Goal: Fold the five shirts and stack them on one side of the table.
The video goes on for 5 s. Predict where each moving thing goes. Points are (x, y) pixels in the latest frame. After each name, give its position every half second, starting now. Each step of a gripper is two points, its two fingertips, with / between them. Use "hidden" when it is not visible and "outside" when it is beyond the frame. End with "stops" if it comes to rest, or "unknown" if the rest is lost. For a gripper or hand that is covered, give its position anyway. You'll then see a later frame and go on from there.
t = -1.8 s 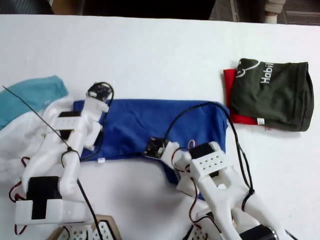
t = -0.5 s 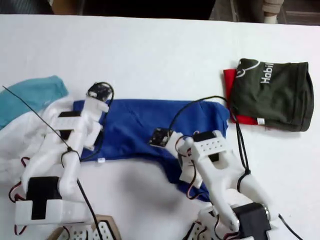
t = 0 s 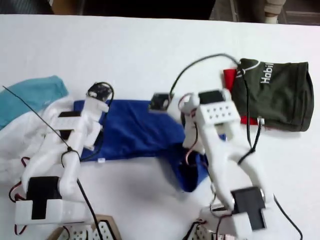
blue shirt: (154, 133) (151, 129) (150, 125) stops
right gripper: (194, 154)/(199, 153) (189, 122)/(194, 121) (193, 108)/(200, 107) (209, 100)/(220, 101) (207, 109)/(218, 109) (205, 118)/(217, 118) (204, 124)/(215, 123) (203, 125)/(214, 125) (203, 126)/(212, 126) (203, 127)/(209, 127) (209, 119)/(214, 119)

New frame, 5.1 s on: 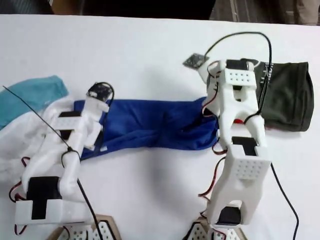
right gripper: (210, 117)/(215, 117) (209, 115)/(214, 115) (216, 118)/(227, 119) (203, 120)/(214, 119) (190, 122)/(202, 120) (207, 118)/(218, 117) (204, 126)/(215, 125) (200, 121)/(209, 121) (198, 117)/(205, 117) (199, 114)/(205, 113) (199, 110)/(205, 109)

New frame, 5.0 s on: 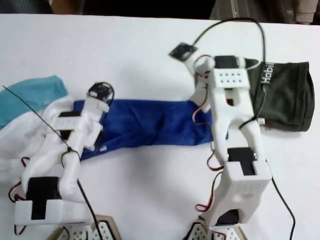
blue shirt: (150, 124) (150, 124) (150, 124) (150, 124) (150, 124) (150, 124) (149, 125) (149, 125) (148, 124) (144, 124) (141, 124)
left gripper: (92, 141)/(98, 143) (92, 141)/(98, 143) (92, 141)/(98, 143) (92, 141)/(98, 143) (92, 141)/(98, 143) (92, 143)/(99, 145) (67, 137)/(86, 139) (67, 137)/(87, 136) (74, 134)/(90, 134) (85, 127)/(97, 126) (97, 119)/(105, 119)
right gripper: (199, 110)/(205, 109) (210, 107)/(216, 108) (196, 106)/(203, 105) (169, 117)/(175, 115) (170, 112)/(176, 110) (214, 150)/(221, 150) (216, 164)/(222, 165) (216, 164)/(222, 165) (219, 166)/(225, 167) (227, 172)/(232, 174) (234, 178)/(240, 180)

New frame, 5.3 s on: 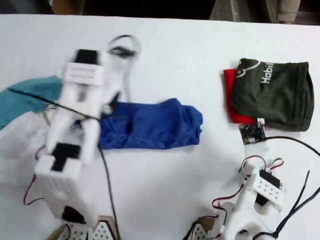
blue shirt: (139, 124) (153, 124) (165, 124) (165, 124) (165, 124) (166, 127) (167, 131) (167, 131) (165, 130) (163, 128) (162, 126)
left gripper: (104, 114)/(109, 115) (145, 117)/(148, 120) (179, 119)/(182, 123) (167, 104)/(181, 113) (146, 100)/(155, 104) (160, 115)/(167, 118) (174, 130)/(179, 133) (169, 127)/(174, 130) (143, 116)/(148, 119) (142, 111)/(147, 114) (140, 107)/(146, 109)
right gripper: (239, 181)/(244, 184) (239, 181)/(244, 184) (239, 181)/(244, 184) (239, 181)/(244, 184) (239, 181)/(244, 184) (239, 181)/(244, 184) (239, 181)/(244, 184) (239, 181)/(244, 184) (239, 181)/(244, 184) (238, 177)/(244, 180) (237, 174)/(243, 176)

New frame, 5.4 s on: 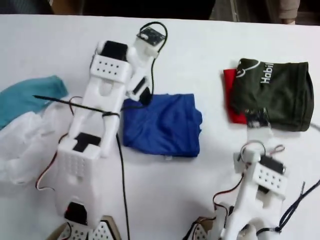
blue shirt: (162, 125) (162, 125) (162, 125) (162, 125) (162, 125) (164, 124) (194, 111) (238, 88) (259, 86) (262, 91) (263, 92)
left gripper: (139, 103)/(145, 105) (123, 114)/(128, 115) (106, 124)/(112, 126) (89, 135)/(95, 136) stops
right gripper: (237, 171)/(243, 173) (219, 155)/(231, 155) (202, 138)/(218, 136) (185, 122)/(206, 118) (186, 121)/(200, 118) (190, 119)/(196, 118) (214, 108)/(220, 108) (250, 91)/(256, 93) (278, 92)/(282, 94) (289, 96)/(295, 99) (277, 98)/(288, 103)

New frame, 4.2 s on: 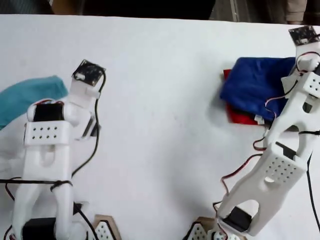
blue shirt: (261, 90) (263, 92) (264, 92) (267, 91) (271, 90) stops
white shirt: (29, 141) (29, 141) (29, 141) (29, 141) (29, 141) (29, 141) (29, 141) (30, 139) (70, 108) (81, 114) (68, 129)
teal shirt: (28, 104) (28, 104) (28, 104) (28, 104) (28, 104) (28, 104) (28, 104) (30, 104) (40, 103) (43, 109) (44, 114)
left gripper: (89, 135)/(95, 136) (89, 135)/(95, 136) (89, 135)/(95, 136) (88, 135)/(94, 136) (76, 137)/(83, 137) (44, 146)/(54, 142) (12, 156)/(26, 148) (19, 140)/(26, 136) (68, 118)/(73, 119) (70, 120)/(76, 122) (29, 131)/(35, 130)
right gripper: (286, 97)/(290, 99) (291, 95)/(298, 99) (275, 103)/(286, 107) (287, 114)/(294, 118) (293, 108)/(299, 111) (264, 131)/(270, 133) (235, 154)/(241, 156) (225, 168)/(231, 168) (221, 175)/(228, 176) (221, 176)/(227, 177) (211, 172)/(217, 171)

